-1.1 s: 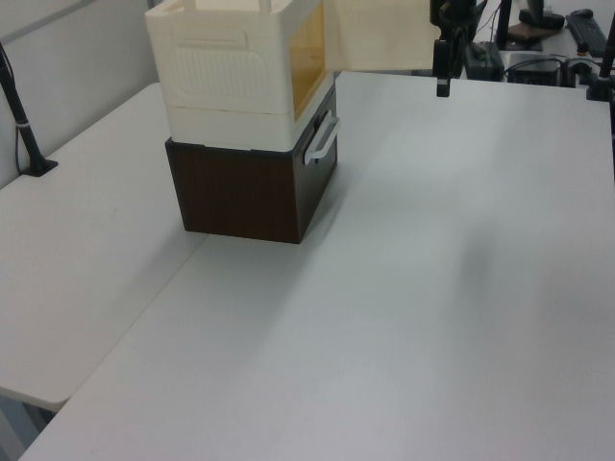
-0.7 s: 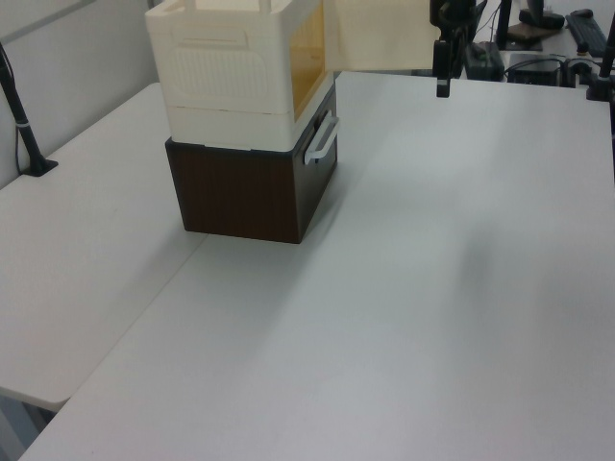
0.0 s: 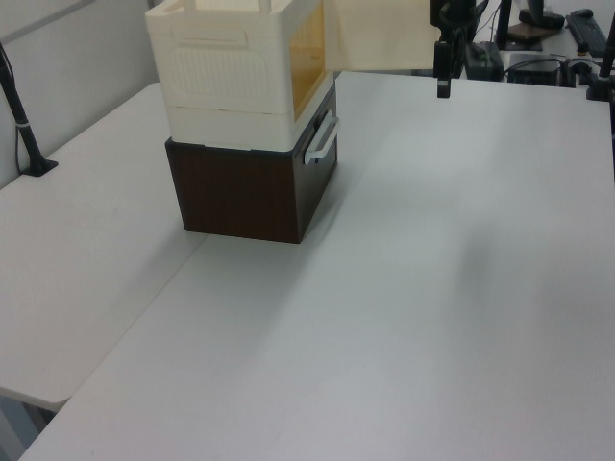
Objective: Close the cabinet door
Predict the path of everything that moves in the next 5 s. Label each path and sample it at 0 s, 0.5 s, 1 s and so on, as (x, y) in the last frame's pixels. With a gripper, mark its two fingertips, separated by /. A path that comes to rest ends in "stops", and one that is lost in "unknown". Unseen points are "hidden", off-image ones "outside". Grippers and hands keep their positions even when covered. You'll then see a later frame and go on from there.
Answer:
cream cabinet door with orange handle: (391, 31) (391, 31) (391, 31) (391, 31) (391, 31) (391, 31) (390, 34) (378, 43) (338, 56) (313, 61) (309, 60)
gripper: (453, 78)/(443, 98) (449, 90)/(447, 98) (448, 94)/(448, 95) (444, 39)/(443, 39) outside outside outside (411, 7)/(411, 7) (390, 30)/(390, 30) (334, 39)/(334, 39) (321, 40)/(321, 40)

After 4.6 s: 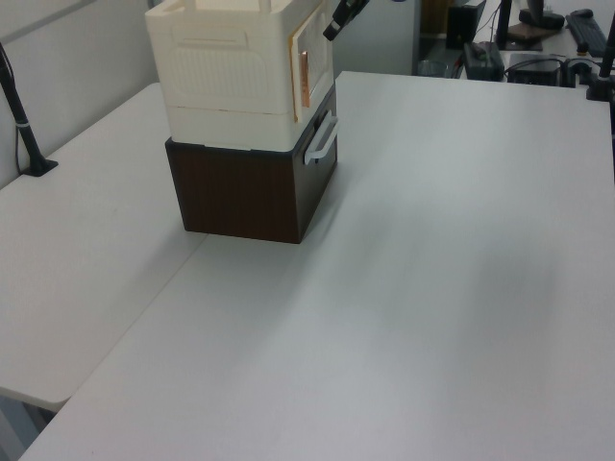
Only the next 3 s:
gripper: (327, 38)/(327, 38) (319, 40)/(319, 40) (310, 35)/(310, 35) (324, 63)/(323, 64) (401, 101)/(401, 101) (444, 99)/(444, 100) (458, 84)/(452, 97)

